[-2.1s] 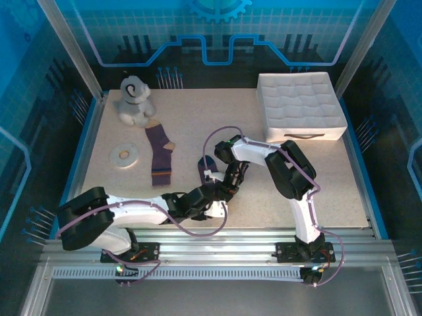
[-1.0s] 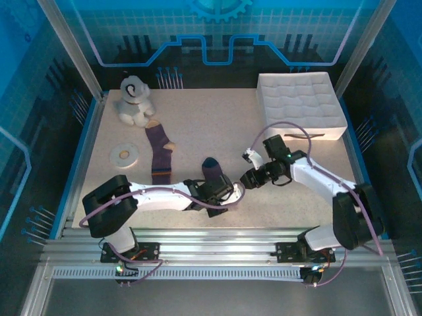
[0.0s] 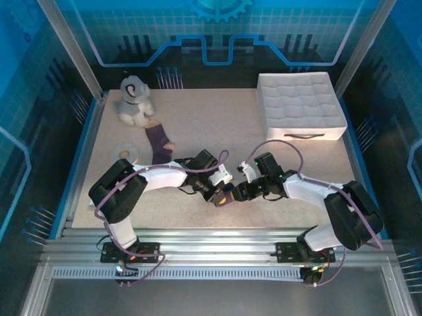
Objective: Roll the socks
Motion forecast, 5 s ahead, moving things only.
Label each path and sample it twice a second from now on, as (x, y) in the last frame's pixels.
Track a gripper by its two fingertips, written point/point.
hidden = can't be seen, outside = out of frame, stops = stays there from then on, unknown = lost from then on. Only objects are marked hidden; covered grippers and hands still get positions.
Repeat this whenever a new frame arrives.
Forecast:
robot's right gripper: (232, 195)/(237, 193) (232, 193)/(234, 193) (231, 192)/(231, 192) (231, 192)/(231, 192) (230, 192)/(230, 192) (230, 192)/(230, 192) (230, 191)/(230, 191) (240, 183)/(246, 182) (254, 177)/(261, 170) (241, 195)/(244, 183) (233, 202)/(232, 190)

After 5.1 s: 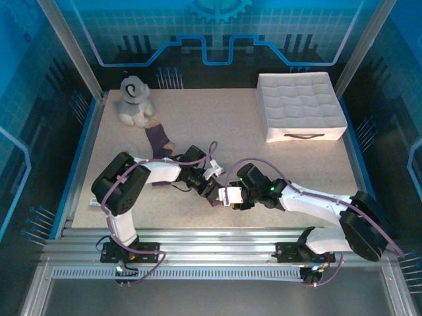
purple sock with teal toe: (210, 187) (208, 186) (207, 186) (207, 186) (208, 187) (212, 189) (215, 193) stops
robot's left gripper: (221, 197)/(221, 197) (220, 197)/(221, 197) (218, 197)/(219, 197) (209, 189)/(213, 190) (200, 182)/(204, 183) (217, 174)/(219, 174) (221, 175)/(223, 175) (220, 175)/(223, 175) (212, 167)/(216, 167) (194, 166)/(199, 167) (183, 174)/(188, 180)
robot's right gripper: (232, 201)/(231, 190) (229, 199)/(226, 188) (226, 193)/(226, 193) (223, 195)/(223, 195) (225, 199)/(225, 199) (227, 204)/(227, 204) (223, 210)/(223, 210) (220, 211)/(220, 211) (221, 210)/(221, 210) stops

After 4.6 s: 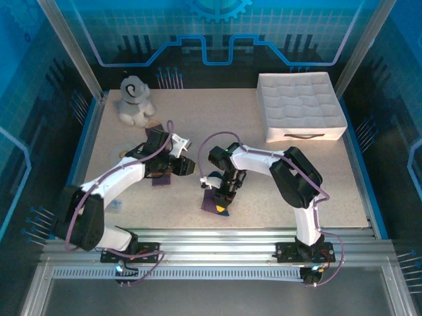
purple sock with teal toe: (216, 196) (216, 196) (216, 195) (218, 194) (222, 192) (224, 191) (225, 191) (226, 192) (226, 193) stops
robot's left gripper: (190, 166)/(195, 167) (189, 181)/(193, 190) (204, 196)/(204, 207) (211, 198)/(211, 207) (214, 201)/(214, 201) (218, 202)/(218, 202) (220, 205)/(220, 205) stops
robot's right gripper: (222, 208)/(222, 208) (222, 208)/(222, 208) (225, 207)/(225, 207) (226, 206)/(226, 206) (229, 205)/(231, 202) (237, 193)/(241, 188) (253, 177)/(260, 170) (248, 185)/(254, 174) (241, 202)/(242, 188) (238, 207)/(236, 193) (235, 204)/(234, 195)

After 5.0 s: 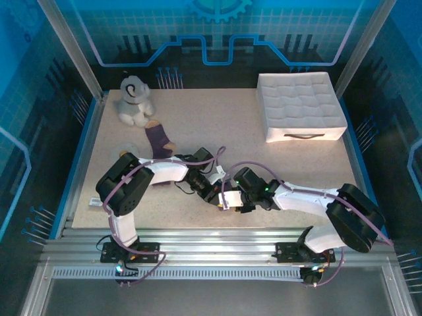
purple sock with teal toe: (225, 195) (223, 195) (221, 196) (218, 197) (216, 200) (216, 200) (217, 200) (218, 199) (219, 199) (221, 197) (223, 195)
robot's left gripper: (222, 204)/(222, 204) (213, 196)/(216, 198) (214, 189)/(214, 189) (220, 184)/(220, 184) (214, 177)/(215, 177) (203, 162)/(206, 163) (194, 180)/(197, 186) (209, 202)/(209, 211) (213, 197)/(213, 208) (218, 200)/(218, 200) (217, 198)/(217, 198)
robot's right gripper: (235, 204)/(234, 195) (231, 200)/(231, 199) (231, 202)/(231, 200) (226, 208)/(226, 206) (221, 210)/(222, 209) (222, 208)/(222, 207) (222, 207)/(223, 206) (223, 206)/(223, 205) (223, 206)/(224, 205) (227, 201)/(230, 199) (233, 184)/(237, 180)

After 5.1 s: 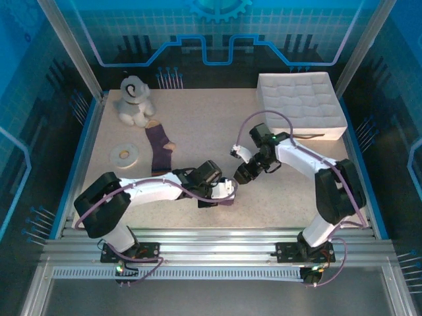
purple sock with teal toe: (223, 194) (223, 193) (221, 191) (219, 192) (217, 193) (216, 194) (216, 194) (216, 194) (215, 192) stops
robot's left gripper: (217, 198)/(217, 198) (217, 196)/(217, 196) (217, 194)/(217, 194) (215, 195)/(215, 195) (212, 196)/(212, 196) (212, 195)/(212, 195) (212, 195)/(212, 195) (211, 194)/(211, 194) (210, 190)/(212, 191) (207, 183)/(210, 185) (199, 181)/(202, 185)
robot's right gripper: (235, 181)/(239, 177) (246, 180)/(252, 173) (235, 196)/(238, 184) (232, 206)/(232, 192) (227, 204)/(226, 191) (228, 201)/(229, 188) (225, 205)/(224, 191) (222, 199)/(221, 191) (222, 194)/(222, 194) stops

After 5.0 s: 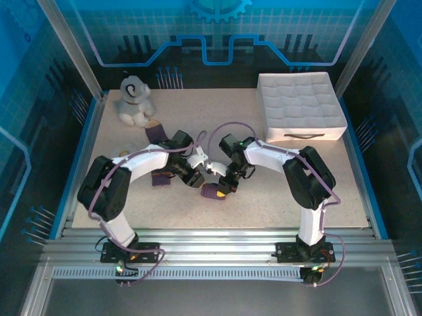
purple sock with teal toe: (214, 191) (214, 190) (215, 190) (217, 189) (219, 189) (222, 186) (223, 184) (221, 181) (219, 179) (218, 177) (221, 169)
robot's left gripper: (199, 181)/(202, 184) (198, 187)/(201, 197) (207, 187)/(207, 201) (212, 184)/(211, 198) (215, 182)/(214, 195) (216, 187)/(216, 187) (220, 184)/(220, 186) (216, 179)/(216, 180) (217, 180)/(218, 181) (214, 178)/(216, 179) (217, 168)/(218, 168)
robot's right gripper: (221, 193)/(221, 193) (221, 192)/(221, 192) (221, 192)/(221, 192) (221, 190)/(221, 190) (221, 190)/(221, 190) (222, 187)/(225, 187) (230, 171)/(234, 169) (239, 167)/(245, 166) (231, 176)/(236, 176) (232, 170)/(238, 170) (250, 133)/(259, 133)

